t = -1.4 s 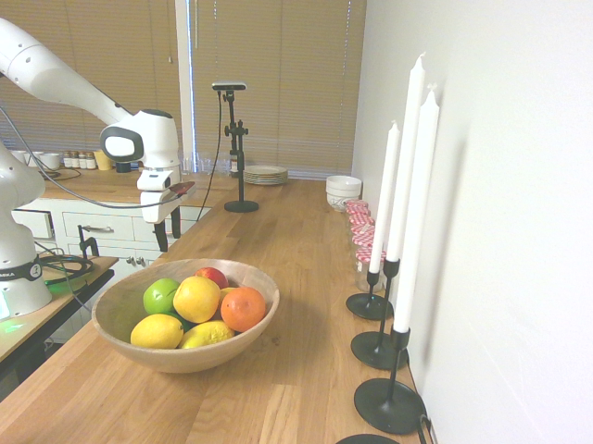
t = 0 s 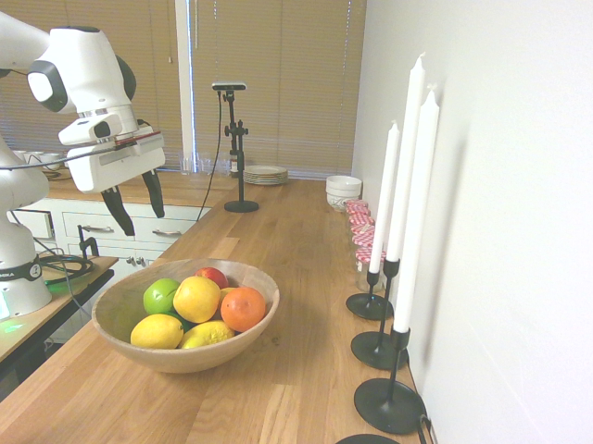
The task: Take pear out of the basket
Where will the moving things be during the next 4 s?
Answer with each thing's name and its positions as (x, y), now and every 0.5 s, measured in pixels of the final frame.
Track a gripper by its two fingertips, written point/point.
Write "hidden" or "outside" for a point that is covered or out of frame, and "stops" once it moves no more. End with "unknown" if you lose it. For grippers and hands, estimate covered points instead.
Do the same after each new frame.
yellow pear: (196, 299) (196, 299) (193, 300) (195, 298) (201, 293) (214, 219) (224, 200) (233, 228) (239, 252)
robot gripper: (131, 235)/(160, 217) (155, 276)/(186, 252) (166, 308)/(198, 280) (171, 316)/(200, 287) (178, 310)/(203, 283) (195, 233)/(211, 212) (209, 212)/(219, 195) (218, 241)/(227, 224) (226, 264)/(233, 248)

